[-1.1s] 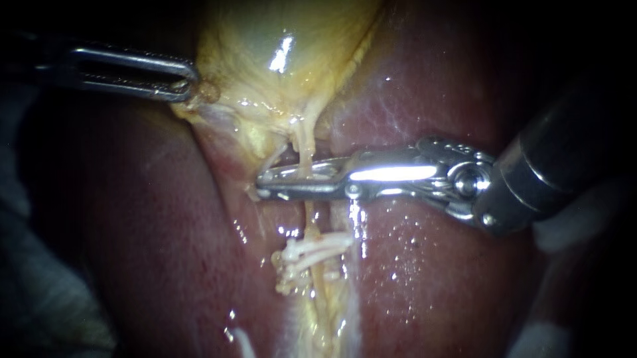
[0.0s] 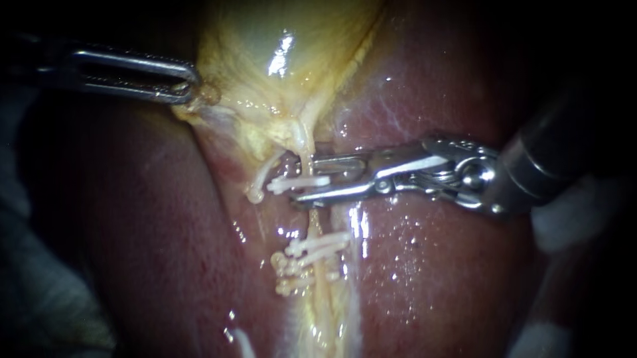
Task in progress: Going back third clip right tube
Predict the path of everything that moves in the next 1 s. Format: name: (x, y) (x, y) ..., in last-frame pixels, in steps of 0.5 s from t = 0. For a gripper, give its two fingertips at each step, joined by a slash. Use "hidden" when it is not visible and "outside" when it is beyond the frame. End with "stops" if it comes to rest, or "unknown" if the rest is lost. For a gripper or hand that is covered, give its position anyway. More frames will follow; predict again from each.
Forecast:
right gripper: (284, 161)/(294, 202) (363, 144)/(363, 210) (378, 160)/(381, 230)

